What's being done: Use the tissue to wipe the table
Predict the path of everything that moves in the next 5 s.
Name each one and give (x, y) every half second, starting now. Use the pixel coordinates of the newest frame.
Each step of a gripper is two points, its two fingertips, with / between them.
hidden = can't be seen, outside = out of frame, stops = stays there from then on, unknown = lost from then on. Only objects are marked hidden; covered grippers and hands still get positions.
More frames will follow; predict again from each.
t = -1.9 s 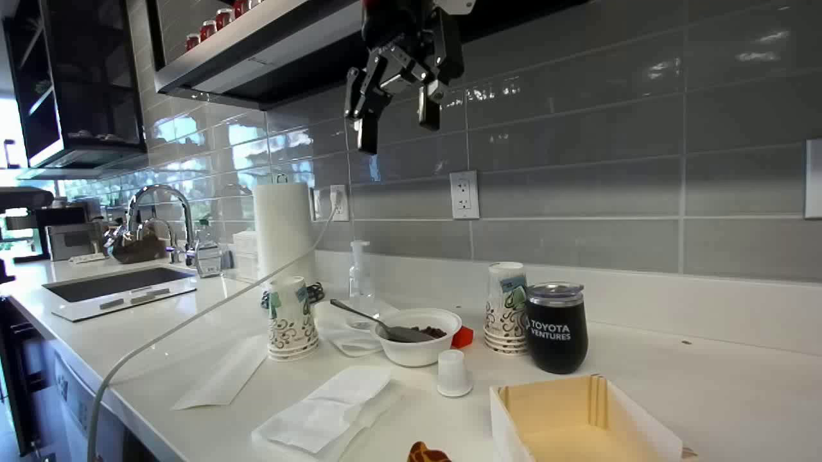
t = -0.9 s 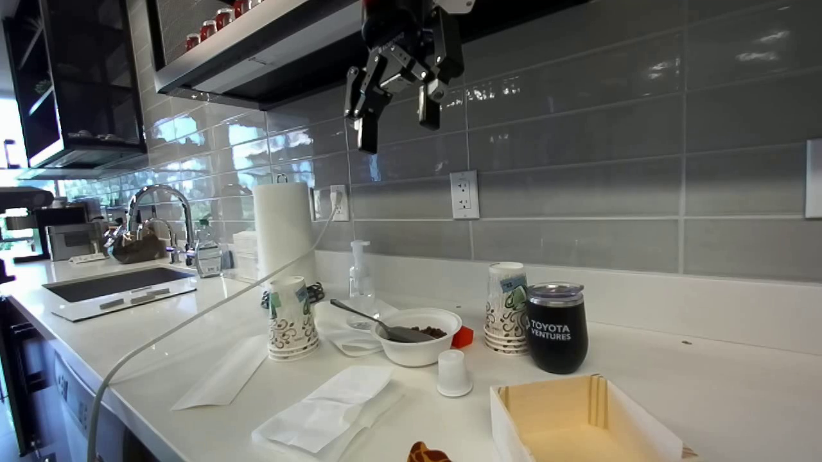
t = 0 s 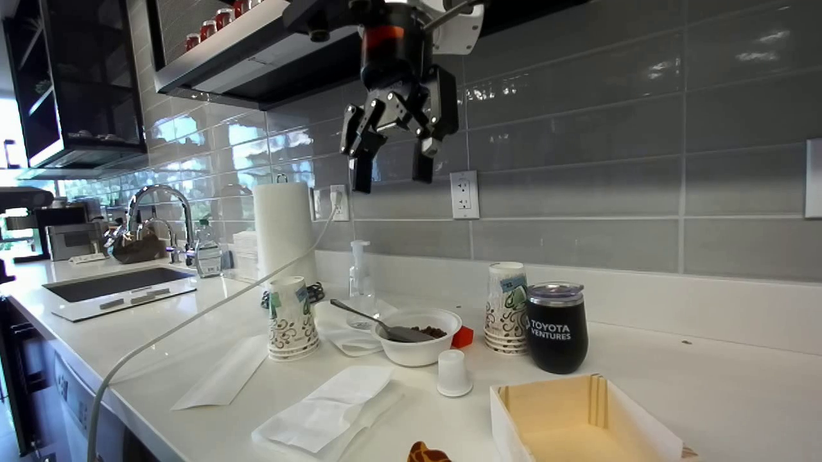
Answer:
white paper tissue: (327, 412) (327, 412) (327, 412) (326, 414) (323, 417) (321, 419) (313, 407) (306, 395) (303, 393) (330, 416) (371, 421)
gripper: (424, 180)/(366, 192) (367, 265)/(312, 260) (321, 311)/(273, 302) (350, 330)/(305, 320) (360, 377)/(316, 362) (353, 416)/(326, 404) (346, 407)/(344, 406) (333, 391)/(333, 391) (308, 396)/(307, 395) (344, 424)/(343, 424) (391, 424)/(390, 424)

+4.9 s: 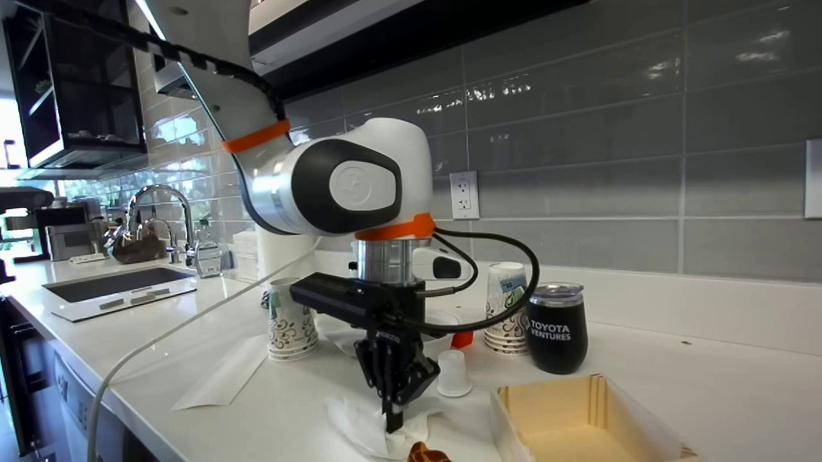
white paper tissue: (379, 427) (349, 403) (295, 402) (281, 417) (327, 436) (359, 430) (322, 402) (310, 405) (310, 421) (315, 420) (325, 406)
gripper: (392, 428)/(391, 427) (361, 406)/(360, 405) (309, 397)/(308, 396) (269, 431)/(268, 431) (335, 450)/(334, 450) (380, 436)/(379, 435) (333, 405)/(332, 405) (286, 398)/(285, 398) (293, 422)/(292, 422) (357, 440)/(356, 439) (353, 413)/(352, 412)

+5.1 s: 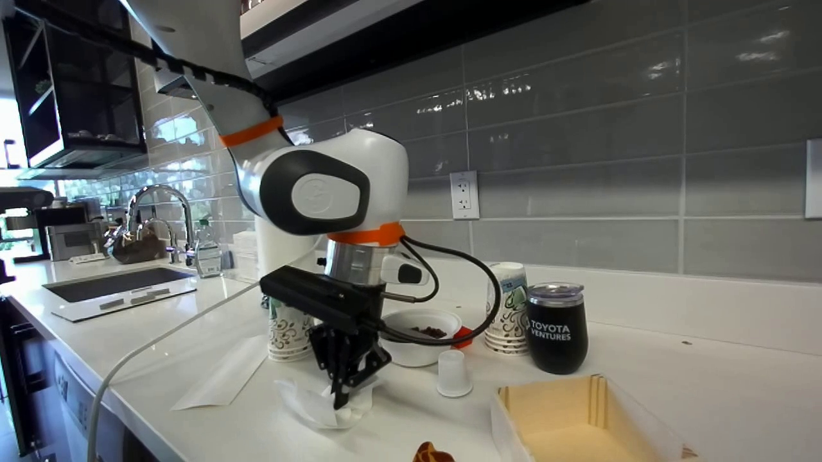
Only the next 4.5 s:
white paper tissue: (327, 403) (289, 396) (280, 408) (303, 409) (293, 386) (283, 363) (232, 351) (178, 340) (181, 345) (190, 372)
gripper: (340, 406)/(339, 405) (297, 397)/(296, 396) (279, 417)/(278, 417) (340, 424)/(339, 424) (335, 423)/(335, 422) (297, 366)/(296, 365) (232, 348)/(231, 348) (193, 341)/(192, 341) (198, 340)/(192, 340) (220, 338)/(182, 340)

